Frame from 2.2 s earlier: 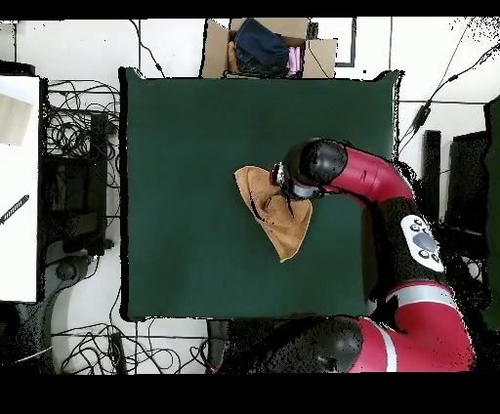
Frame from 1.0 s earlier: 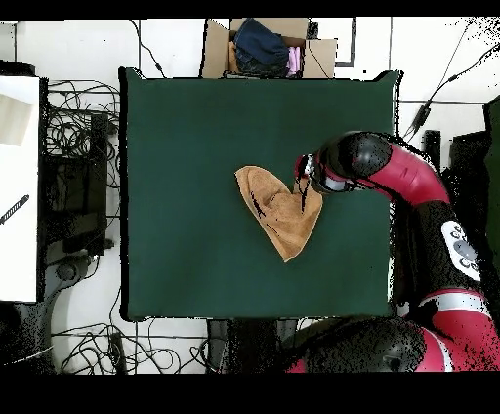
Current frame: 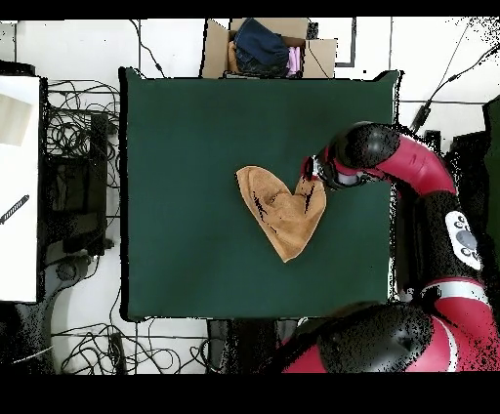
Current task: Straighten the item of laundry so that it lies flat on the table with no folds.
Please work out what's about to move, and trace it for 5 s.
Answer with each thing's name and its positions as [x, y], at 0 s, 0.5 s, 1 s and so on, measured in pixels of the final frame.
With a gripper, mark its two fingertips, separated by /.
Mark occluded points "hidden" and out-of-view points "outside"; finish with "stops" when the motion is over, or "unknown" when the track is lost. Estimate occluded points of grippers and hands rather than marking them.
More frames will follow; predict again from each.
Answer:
orange towel: [283, 208] [284, 208] [289, 207] [295, 206] [300, 205] [307, 204] [314, 200] [323, 190] [336, 177] [340, 175] [343, 174]
gripper: [311, 178]/[311, 178] [316, 179]/[316, 179] [325, 176]/[325, 176] [332, 168]/[332, 168] [338, 167]/[338, 167] [347, 167]/[347, 167] [352, 166]/[352, 166] [358, 161]/[358, 161] [366, 157]/[366, 157] [370, 156]/[370, 156] [372, 156]/[372, 156]

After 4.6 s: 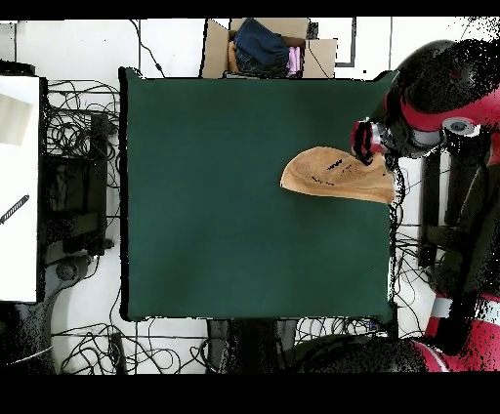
orange towel: [341, 175] [343, 174] [345, 174] [345, 174] [345, 174] [341, 175] [334, 173] [328, 176] [323, 173] [310, 181] [294, 184]
gripper: [370, 156]/[370, 156] [372, 155]/[372, 155] [373, 155]/[373, 155] [374, 155]/[374, 155] [374, 157]/[374, 157] [367, 156]/[367, 156] [359, 156]/[359, 156] [351, 158]/[351, 158] [344, 159]/[344, 159] [324, 165]/[324, 165] [302, 171]/[302, 171]

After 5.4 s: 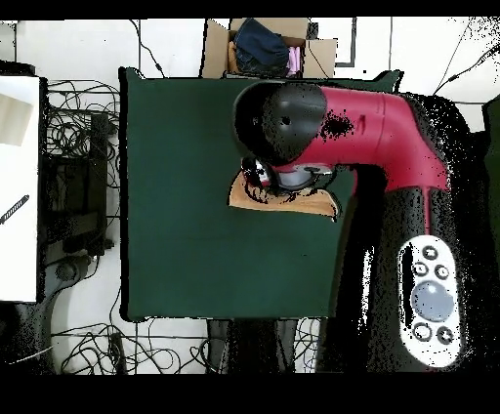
orange towel: [281, 191] [264, 193] [244, 200] [228, 210] [218, 220] [210, 229] [202, 238] [195, 245] [192, 253] [192, 263] [193, 271]
gripper: [285, 178]/[285, 178] [267, 182]/[267, 182] [242, 190]/[242, 190] [227, 202]/[227, 202] [219, 219]/[219, 219] [212, 234]/[212, 234] [202, 248]/[202, 248] [187, 258]/[187, 258] [176, 268]/[176, 268] [173, 283]/[173, 283] [176, 293]/[176, 293]

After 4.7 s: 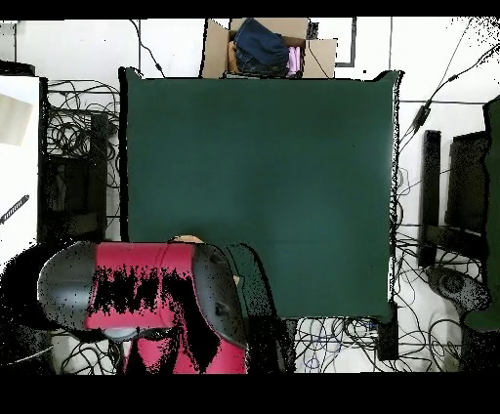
orange towel: [193, 269] [194, 272] [195, 269] [194, 270] [194, 271] [196, 274] [201, 275] [206, 277] [210, 278] stops
gripper: [175, 289]/[175, 289] [178, 294]/[178, 294] [180, 292]/[180, 292] [182, 291]/[182, 291] [183, 292]/[183, 292] [185, 294]/[185, 294] [202, 289]/[202, 289] [231, 277]/[231, 277] [236, 275]/[236, 275] [236, 267]/[236, 267] [240, 256]/[240, 256]

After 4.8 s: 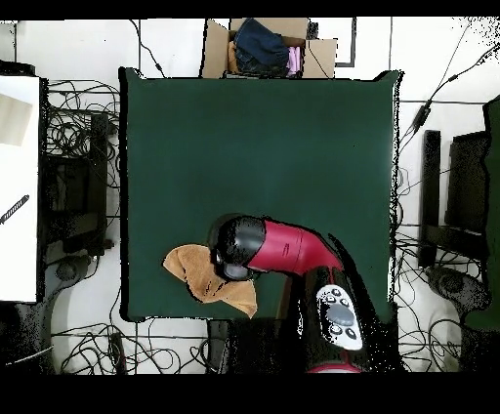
orange towel: [212, 277] [215, 276] [216, 274] [219, 270] [225, 261] [228, 258] [227, 261] [227, 262] [227, 260] [229, 252] [230, 246]
gripper: [237, 264]/[237, 264] [241, 255]/[241, 255] [242, 255]/[242, 255] [242, 248]/[242, 248] [244, 238]/[244, 238] [242, 229]/[242, 229] [240, 227]/[240, 227] [238, 228]/[238, 228] [236, 227]/[236, 227] [234, 221]/[234, 221] [236, 207]/[236, 207]

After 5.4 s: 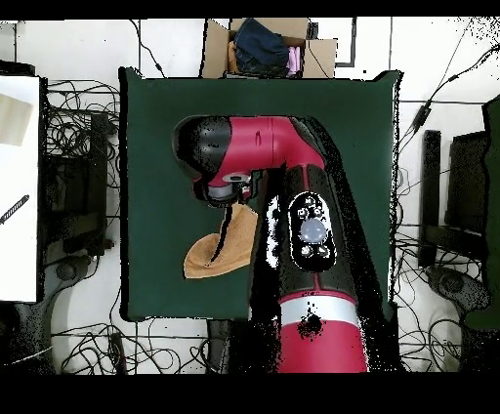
orange towel: [230, 244] [228, 240] [226, 239] [230, 242] [232, 244] [232, 245] [230, 244] [244, 235] [265, 225] [280, 219] [284, 216]
gripper: [233, 200]/[233, 200] [228, 194]/[228, 194] [221, 192]/[221, 192] [229, 198]/[229, 198] [232, 199]/[232, 199] [231, 200]/[231, 200] [225, 199]/[225, 199] [258, 199]/[258, 199] [307, 206]/[307, 206] [326, 204]/[326, 204] [328, 203]/[328, 203]

